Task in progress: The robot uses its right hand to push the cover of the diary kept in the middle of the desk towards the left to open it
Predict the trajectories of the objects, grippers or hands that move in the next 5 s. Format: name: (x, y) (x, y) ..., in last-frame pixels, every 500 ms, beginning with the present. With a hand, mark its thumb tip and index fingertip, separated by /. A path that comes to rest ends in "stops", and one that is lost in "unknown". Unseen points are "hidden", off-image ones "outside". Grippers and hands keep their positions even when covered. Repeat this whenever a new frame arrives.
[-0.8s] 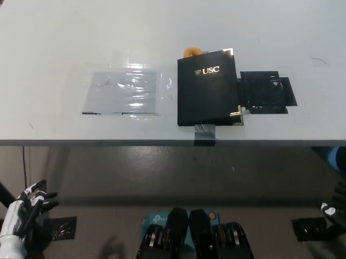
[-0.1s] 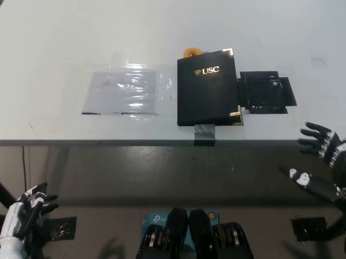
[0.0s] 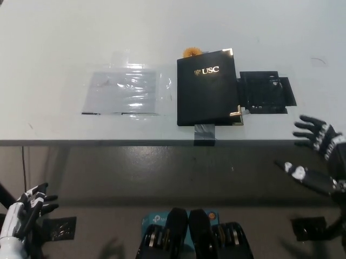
black USC diary: (209, 89) (209, 89) (208, 88) (204, 88) (201, 87) (199, 85) (198, 84) (197, 85) (184, 86) (180, 87) (182, 85)
left hand: (43, 197)/(48, 184) (46, 200)/(51, 187) (49, 202)/(55, 190) (53, 205)/(59, 194) (57, 208)/(63, 196) (59, 208)/(64, 195) (63, 207)/(69, 193) (72, 203)/(78, 190) (77, 199)/(83, 187) (87, 197)/(93, 184) (89, 202)/(94, 188)
right hand: (275, 162)/(300, 117) (259, 112)/(290, 82) (249, 87)/(278, 75) (244, 94)/(266, 96) (225, 86)/(250, 88) (191, 73)/(224, 75) (160, 87)/(201, 83) (138, 120)/(175, 91) (138, 128)/(161, 90) (118, 149)/(119, 125) (118, 155)/(111, 133)

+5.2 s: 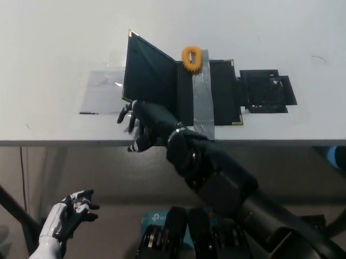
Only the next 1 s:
left hand: (88, 206)/(93, 191) (89, 214)/(94, 200) (88, 219)/(91, 203)
right hand: (128, 149)/(118, 122) (115, 112)/(111, 55) (189, 97)/(197, 39)

